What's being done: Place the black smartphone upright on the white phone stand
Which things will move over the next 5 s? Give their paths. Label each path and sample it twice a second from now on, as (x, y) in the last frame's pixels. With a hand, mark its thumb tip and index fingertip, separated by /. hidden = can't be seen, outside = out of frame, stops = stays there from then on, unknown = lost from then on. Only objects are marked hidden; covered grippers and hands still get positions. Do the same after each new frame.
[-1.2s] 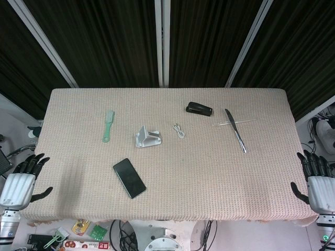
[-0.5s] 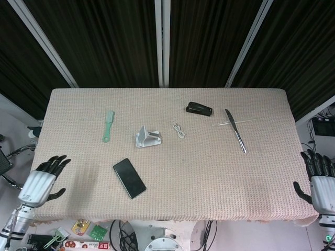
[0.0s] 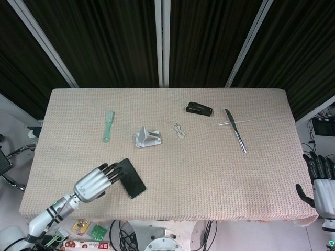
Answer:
black smartphone: (129, 178) (129, 178) (129, 178) (129, 178) (128, 178) (129, 178) (128, 171) (124, 158) (118, 144) (131, 131) (136, 130)
left robot hand: (106, 191)/(126, 174) (120, 191)/(141, 176) (127, 191)/(148, 178) (127, 192)/(148, 180) (127, 192)/(145, 182) (128, 191)/(145, 180) (129, 185)/(142, 169) (128, 170)/(133, 151) (122, 151)/(121, 132) (135, 137)/(131, 119) (141, 135)/(137, 118)
right robot hand: (297, 185)/(304, 155) (301, 187)/(309, 157) (305, 189)/(314, 159) (305, 188)/(315, 158) (304, 187)/(313, 157) (303, 186)/(311, 157) (303, 186)/(312, 157) (303, 185)/(312, 156) (301, 185)/(310, 155) (304, 185)/(314, 156) (307, 185)/(317, 156)

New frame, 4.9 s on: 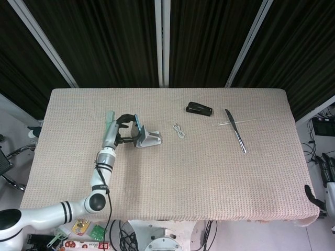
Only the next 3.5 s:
black smartphone: (136, 130) (139, 129) (139, 128) (140, 130) (140, 131) (142, 132) stops
left robot hand: (140, 135)/(136, 118) (143, 134)/(140, 117) (144, 133)/(139, 115) (145, 135)/(140, 118) (146, 136)/(141, 120) (148, 137)/(143, 120) (150, 139)/(143, 116) (151, 140)/(142, 113)

